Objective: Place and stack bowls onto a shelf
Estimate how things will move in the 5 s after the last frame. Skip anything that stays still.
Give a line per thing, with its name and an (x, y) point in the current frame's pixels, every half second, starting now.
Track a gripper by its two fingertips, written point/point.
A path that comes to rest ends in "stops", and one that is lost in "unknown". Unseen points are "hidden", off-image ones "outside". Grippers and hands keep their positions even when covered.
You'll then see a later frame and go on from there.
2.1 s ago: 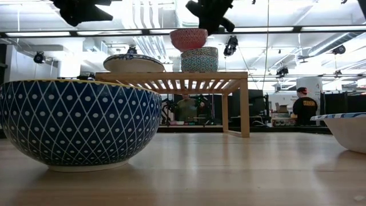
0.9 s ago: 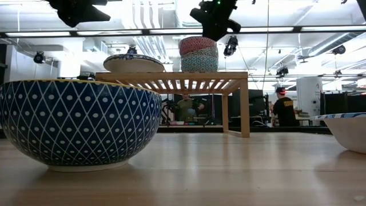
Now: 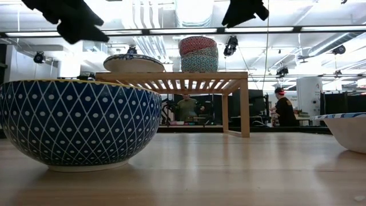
white shallow bowl with blue rim: (359, 132) (359, 132) (359, 132) (359, 132) (357, 131) (341, 116) (285, 57) (170, 9) (133, 6) (141, 33) (139, 38)
robot's left gripper: (108, 39)/(102, 24) (100, 69)/(93, 54) (103, 64)/(96, 48) (105, 59)/(98, 41) (109, 54)/(103, 36) (118, 44)/(113, 26) outside outside outside outside outside
robot's right gripper: (222, 26)/(226, 28) (223, 37)/(226, 41) (258, 43)/(260, 51) (340, 60)/(343, 68) outside outside outside outside outside (152, 29)/(152, 29) (150, 35)/(150, 35)

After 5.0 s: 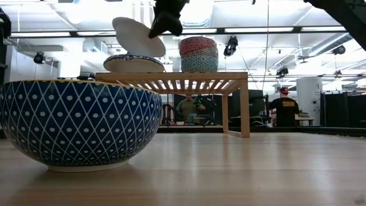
white shallow bowl with blue rim: (139, 38) (135, 50) (136, 50) (135, 58) (134, 61) stops
robot's left gripper: outside outside outside outside outside outside outside (86, 25)/outside (97, 67)/(97, 44) (91, 90)/(91, 86) (92, 94)/(91, 92)
robot's right gripper: (150, 35)/(150, 35) (151, 37)/(151, 34) (149, 33)/(150, 30) (143, 33)/(143, 33) (141, 40)/(141, 40) (160, 1)/(160, 1) outside (200, 7)/(200, 7) outside stops

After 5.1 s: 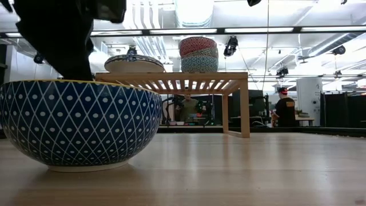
navy diamond-patterned bowl: (81, 124) (81, 124) (81, 124) (75, 124) (89, 70) (58, 20) (42, 36) (42, 52) (53, 68) (78, 78) (121, 79)
robot's left gripper: (92, 98)/(92, 96) (97, 108)/(98, 107) (98, 134)/(100, 135) (102, 127)/(102, 127) (113, 78)/(113, 78) (99, 43)/(99, 43) (54, 72)/(54, 71) (67, 88)/(67, 87) (48, 83)/(47, 82) (111, 95)/(111, 94) (137, 80)/(137, 79)
robot's right gripper: outside outside outside outside outside outside outside outside outside (170, 31)/(170, 35) (173, 56)/(176, 59)

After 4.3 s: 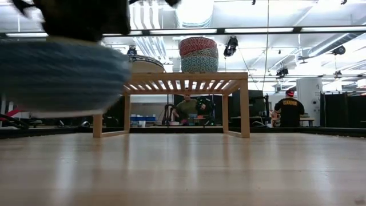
navy diamond-patterned bowl: (60, 77) (104, 78) (148, 80) (156, 92) (164, 104) (175, 81) (189, 39) (193, 5) (194, 25) (195, 35) (197, 35)
robot's left gripper: (92, 93)/(91, 92) (131, 84)/(131, 84) (141, 77)/(142, 76) (146, 72)/(149, 70) (151, 81)/(154, 79) (148, 77)/(154, 74) (131, 39)/(136, 36) (117, 29)/(122, 29) (110, 23)/(114, 21) stops
robot's right gripper: outside (178, 51)/(181, 55) (171, 60)/(174, 62) (171, 76)/(173, 77) (175, 91)/(175, 91) (180, 97)/(180, 97) (194, 53)/(194, 53) outside (199, 33)/(199, 33) (204, 40)/(204, 40) (205, 40)/(205, 41)

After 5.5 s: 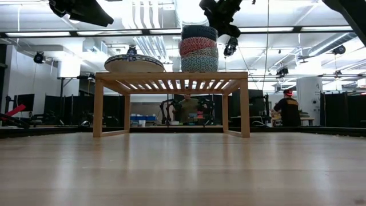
robot's left gripper: (107, 24)/(112, 22) (107, 24)/(111, 22) (104, 26)/(107, 24) (82, 26)/(79, 23) (73, 8)/(70, 6) (81, 22)/(81, 22) (90, 45)/(90, 45) (92, 63)/(92, 63) stops
robot's right gripper: (207, 42)/(207, 42) (207, 38)/(210, 41) (214, 22)/(215, 23) (214, 8)/(214, 8) (234, 30)/(234, 31) (261, 36)/(261, 36) (279, 42)/(279, 43) (285, 38)/(284, 38) stops

